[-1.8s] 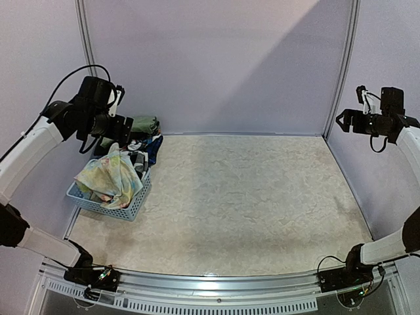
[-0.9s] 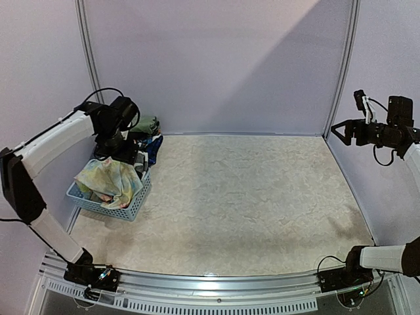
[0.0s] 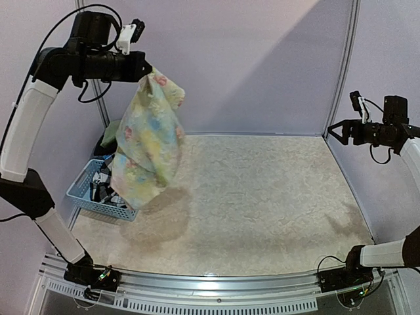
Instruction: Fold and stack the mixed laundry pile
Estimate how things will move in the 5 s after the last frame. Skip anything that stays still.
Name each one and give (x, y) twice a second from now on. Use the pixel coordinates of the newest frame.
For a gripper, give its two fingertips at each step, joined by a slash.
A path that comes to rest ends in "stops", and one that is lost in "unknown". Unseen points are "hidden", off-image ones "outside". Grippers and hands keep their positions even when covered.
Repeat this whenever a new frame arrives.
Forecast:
pastel floral cloth: (148, 139) (247, 185) (254, 196) (255, 196) (255, 196) (255, 196) (257, 197) (261, 198) (264, 202) stops
robot's left gripper: (151, 71)/(151, 71) (250, 111)/(252, 112) (214, 129)/(232, 134) (189, 176)/(205, 185) (158, 164)/(173, 173) (149, 155)/(165, 164) (150, 152)/(165, 161) (177, 176)/(183, 187) (208, 200)/(210, 208) (215, 216)/(216, 223) (215, 216)/(215, 224)
robot's right gripper: (328, 129)/(343, 128) (333, 132)/(349, 129) (333, 151)/(349, 147) (284, 212)/(286, 197) (264, 244)/(262, 228) (263, 249)/(263, 234) (264, 248)/(264, 243) (292, 244)/(292, 243) (304, 247)/(304, 246) stops

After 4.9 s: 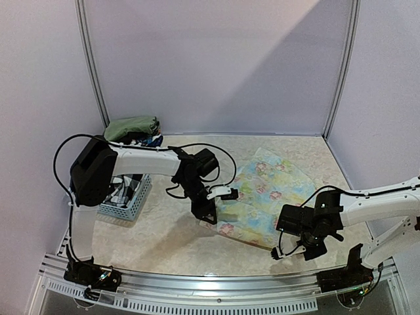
pastel floral cloth: (264, 202) (264, 202) (260, 185) (250, 144) (242, 155) (233, 182) (228, 203) (235, 189) stops
robot's left gripper: (215, 216)/(215, 224) (214, 219)/(214, 219) (204, 163)/(204, 163) (195, 100)/(195, 100) (190, 62)/(190, 62) (189, 54)/(189, 54) (202, 135)/(202, 135) (181, 118)/(195, 131) (189, 187)/(193, 199) (181, 213)/(183, 224) (186, 220)/(187, 228)
robot's right gripper: (304, 248)/(304, 248) (305, 248)/(305, 247) (305, 181)/(305, 180) (310, 111)/(310, 111) (324, 88)/(325, 87) (336, 114)/(336, 113) (287, 160)/(288, 159) (290, 153)/(300, 146) (293, 204)/(293, 195) (290, 217)/(288, 208) (292, 224)/(290, 216)

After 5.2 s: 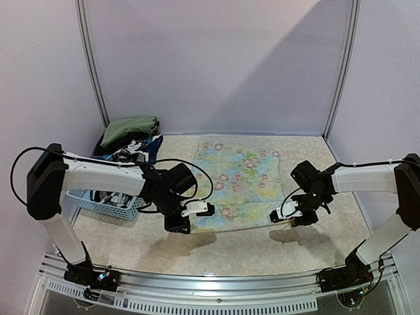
pastel floral cloth: (236, 188) (236, 188) (236, 188) (236, 188) (236, 188) (242, 189) (246, 189) (244, 187) (248, 184) (249, 181) (251, 176)
robot's left gripper: (188, 225)/(189, 233) (187, 232)/(187, 240) (188, 229)/(187, 239) (190, 224)/(189, 236) (189, 232)/(189, 238) (188, 230)/(188, 230) (192, 203)/(192, 203) (196, 156)/(196, 156) (220, 137)/(220, 137) (222, 139)/(222, 139) (224, 136)/(224, 137)
robot's right gripper: (293, 226)/(290, 218) (291, 223)/(290, 217) (291, 222)/(290, 218) (291, 222)/(290, 218) (291, 222)/(290, 219) (294, 220)/(294, 218) (300, 217)/(300, 216) (299, 194)/(299, 193) (301, 186)/(301, 186) (300, 178)/(300, 178) (299, 175)/(300, 174)

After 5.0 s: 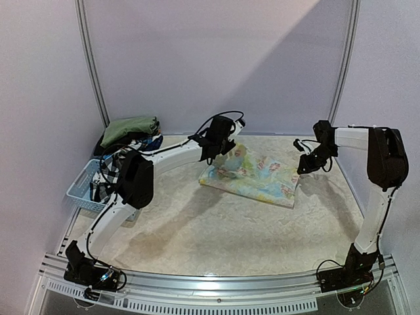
pastel floral cloth: (251, 176) (251, 177) (251, 178) (250, 177) (250, 175) (250, 175) (250, 175) (250, 175) (247, 180) (243, 191) (241, 196)
robot's left gripper: (222, 134)/(225, 137) (205, 121)/(220, 135) (207, 148)/(224, 158) (209, 151)/(226, 160) (187, 154)/(204, 155) (190, 177)/(204, 174) (193, 180)/(203, 177) (199, 183)/(205, 181) (197, 192)/(197, 192) (187, 213)/(194, 211) (201, 174)/(211, 173)
robot's right gripper: (298, 172)/(301, 172) (293, 163)/(302, 160) (289, 172)/(298, 170) (290, 172)/(292, 171) (289, 164)/(299, 163) (292, 184)/(302, 185) (288, 196)/(295, 199) (289, 197)/(292, 199) (292, 204)/(292, 204) (299, 215)/(303, 217) (297, 199)/(306, 201)

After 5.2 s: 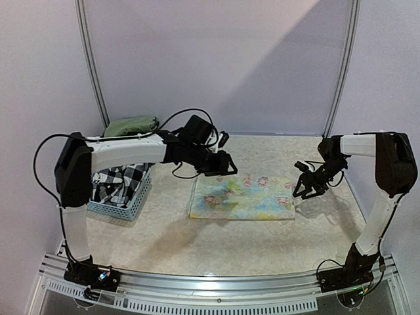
pastel floral cloth: (241, 196) (241, 196) (241, 196) (241, 196) (241, 196) (246, 195) (259, 195) (269, 195) (268, 194) (260, 194) (253, 196)
robot's left gripper: (227, 173)/(236, 172) (252, 186)/(258, 184) (258, 194)/(264, 192) (258, 195)/(263, 194) (258, 195)/(263, 194) (248, 193)/(255, 192) (208, 180)/(217, 181) (197, 199)/(207, 200) (212, 205)/(220, 204) (216, 205)/(224, 204) (217, 205)/(225, 203)
robot's right gripper: (294, 196)/(303, 198) (290, 197)/(299, 202) (286, 196)/(295, 202) (280, 193)/(288, 200) (278, 194)/(282, 198) (282, 190)/(283, 191) (294, 183)/(295, 183) (301, 174)/(302, 175) (294, 175)/(295, 176) (270, 172)/(272, 173) (244, 178)/(245, 178)

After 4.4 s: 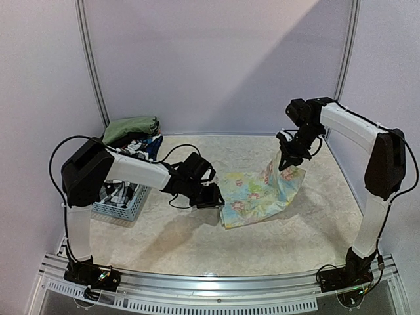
pastel floral cloth: (262, 193) (255, 195) (248, 198) (242, 200) stops
robot's left gripper: (216, 205)/(224, 204) (217, 205)/(225, 203) (217, 205)/(225, 202) (211, 207)/(218, 204) (205, 205)/(213, 203) (204, 193)/(211, 187) (211, 196)/(217, 190) (208, 204)/(214, 198) (211, 204)/(216, 199) (214, 201)/(214, 201) (217, 184)/(217, 184)
robot's right gripper: (279, 170)/(281, 170) (249, 176)/(250, 176) (237, 189)/(239, 189) (209, 195)/(231, 193) (227, 151)/(245, 145) (255, 197)/(258, 185) (249, 212)/(250, 197) (250, 207)/(252, 190) (247, 208)/(250, 195) (246, 204)/(247, 202) (249, 200)/(249, 198)

